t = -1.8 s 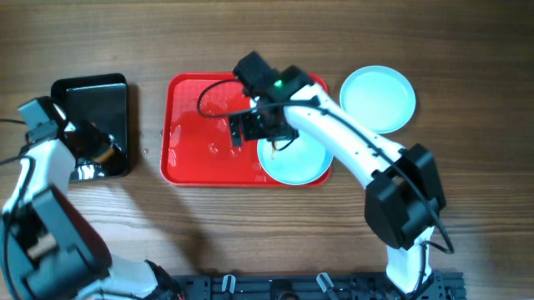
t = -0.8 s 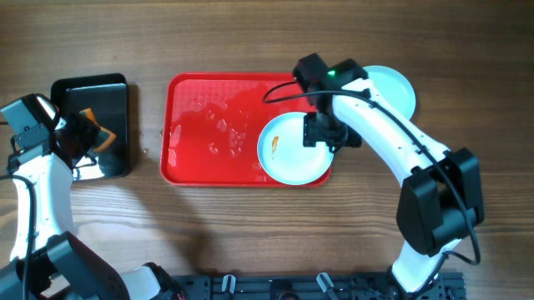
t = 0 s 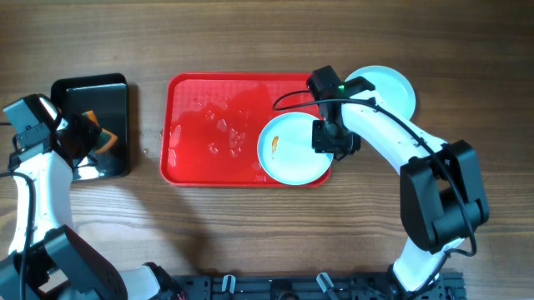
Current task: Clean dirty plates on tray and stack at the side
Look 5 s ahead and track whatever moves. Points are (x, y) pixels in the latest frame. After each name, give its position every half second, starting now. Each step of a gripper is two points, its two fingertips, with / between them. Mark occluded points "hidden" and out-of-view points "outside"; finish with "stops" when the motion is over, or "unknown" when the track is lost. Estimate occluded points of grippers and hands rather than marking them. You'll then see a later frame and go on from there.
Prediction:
light blue plate: (295, 148) (285, 142) (275, 136) (259, 137) (245, 142) (246, 140) stops
green and orange sponge: (98, 132) (98, 132) (98, 132) (102, 124) (126, 113) (173, 122) (220, 131) (245, 137) (238, 136) (235, 131) (247, 130)
robot's left gripper: (93, 130)/(93, 130) (93, 130)/(93, 130) (93, 129)/(93, 129) (93, 129)/(93, 128) (117, 95)/(117, 95) (201, 106)/(201, 106) (245, 127)/(245, 127) (248, 135)/(248, 135) (224, 134)/(224, 134) (207, 114)/(207, 114) (248, 126)/(248, 126)
robot's right gripper: (325, 151)/(340, 151) (330, 154)/(335, 154) (330, 146)/(330, 146) (289, 131)/(290, 131) (281, 142)/(281, 142) (284, 135)/(284, 135) stops

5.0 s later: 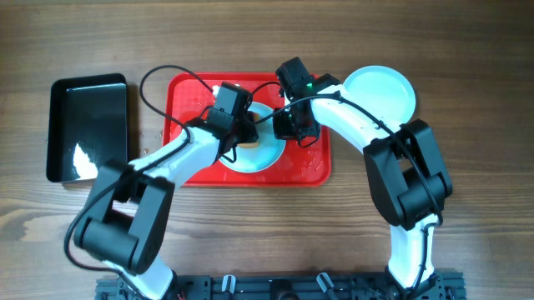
light blue plate: (249, 137) (249, 138) (253, 138) (278, 113) (299, 90) (307, 80) (305, 73) (327, 69) (373, 77) (378, 94) (378, 99)
green and orange sponge: (247, 130) (233, 134) (208, 136) (207, 136) (210, 137) (207, 139) (207, 140) (208, 140) (208, 140) (209, 139) (200, 129)
robot's left gripper: (248, 126)/(248, 126) (224, 132)/(224, 132) (188, 120)/(188, 120) (200, 127)/(200, 127) (207, 132)/(207, 132) (204, 134)/(204, 134) (205, 135)/(205, 135) (205, 136)/(205, 136) (205, 135)/(205, 135) (205, 134)/(206, 134) (207, 125)/(207, 125)
robot's right gripper: (284, 136)/(285, 136) (285, 137)/(285, 137) (286, 139)/(286, 139) (309, 99)/(310, 99) (330, 76)/(330, 76) (332, 70)/(332, 70) (333, 77)/(334, 77) (367, 70)/(367, 70) (414, 93)/(414, 93) (408, 105)/(413, 108) (368, 94)/(390, 111)

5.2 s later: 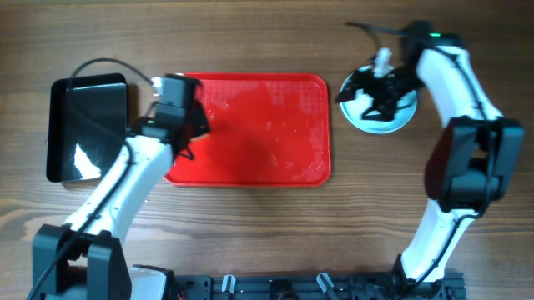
green and orange sponge: (194, 122) (102, 125) hidden hidden hidden hidden hidden hidden hidden hidden hidden
robot's left gripper: (191, 117)/(191, 117) (96, 119)/(96, 119) (85, 141)/(110, 113) (105, 118)/(130, 91) (155, 138)/(180, 115) stops
robot's right gripper: (335, 102)/(360, 117) (242, 138)/(274, 138) (211, 161)/(247, 156) (253, 152)/(298, 142) (292, 207)/(342, 189) (288, 203)/(339, 186) (279, 166)/(329, 148) (363, 126)/(411, 124) (355, 170)/(393, 153) (344, 169)/(374, 150) (344, 173)/(374, 152)

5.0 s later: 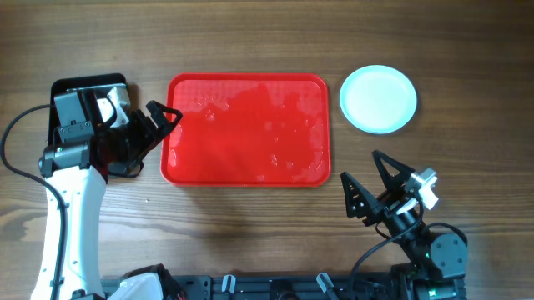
robot's left gripper: (155, 138)/(180, 115) (155, 138)/(180, 115) (155, 138)/(180, 115) (155, 138)/(180, 115) (155, 138)/(180, 115) (167, 134)/(199, 121) (177, 153)/(216, 163) (152, 163)/(192, 164) (139, 158)/(182, 158) stops
robot's right gripper: (344, 173)/(374, 152) (364, 156)/(399, 153) (372, 154)/(417, 150) (377, 153)/(421, 151) stops

